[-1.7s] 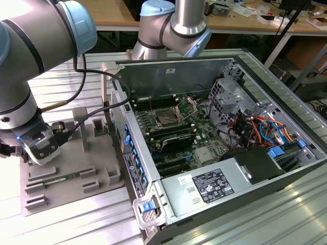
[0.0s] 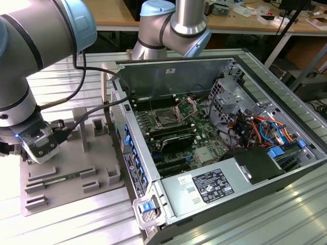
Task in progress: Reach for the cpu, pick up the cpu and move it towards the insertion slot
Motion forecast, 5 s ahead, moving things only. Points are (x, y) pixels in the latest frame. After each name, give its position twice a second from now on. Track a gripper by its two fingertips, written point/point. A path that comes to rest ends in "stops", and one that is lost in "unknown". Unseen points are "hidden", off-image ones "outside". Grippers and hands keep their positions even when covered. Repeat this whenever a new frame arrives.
silver square CPU: (39, 155) (39, 155) (39, 154) (39, 154) (38, 154) (37, 153) (36, 153) (35, 153) (33, 150) (32, 148) (30, 145)
gripper: (49, 150)/(27, 155) (48, 149)/(26, 155) (48, 149)/(26, 154) (48, 148)/(26, 154) (47, 147)/(25, 152) (47, 147)/(24, 152) (47, 152)/(24, 158) (47, 152)/(23, 158) (46, 149)/(22, 155) (44, 146)/(19, 152) (43, 144)/(18, 150)

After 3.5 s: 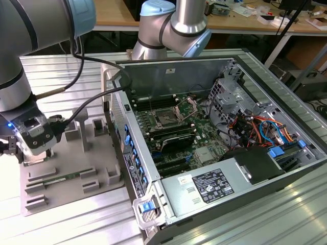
silver square CPU: (35, 153) (33, 150) (32, 148) (30, 145) (29, 143) (28, 142) (27, 140) (26, 138) (25, 137) (24, 135) (23, 133)
gripper: (47, 152)/(23, 158) (46, 149)/(22, 155) (44, 146)/(19, 152) (43, 144)/(18, 150) (43, 142)/(17, 148) (42, 140)/(16, 146) (41, 138)/(14, 144) (40, 137)/(14, 142) (40, 135)/(13, 141) (39, 133)/(12, 139) (38, 131)/(11, 137)

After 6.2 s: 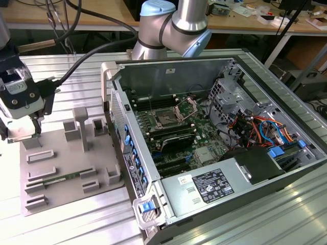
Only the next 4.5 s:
silver square CPU: (21, 130) (20, 128) (19, 127) (18, 124) (16, 121) (15, 119) (14, 116) (12, 113) (11, 111) (10, 109)
gripper: (37, 128)/(8, 134) (36, 126)/(7, 132) (35, 125)/(6, 130) (34, 122)/(5, 128) (33, 120)/(3, 126) (32, 118)/(2, 123) (31, 115)/(1, 121) (30, 113)/outside (29, 110)/outside (28, 108)/outside

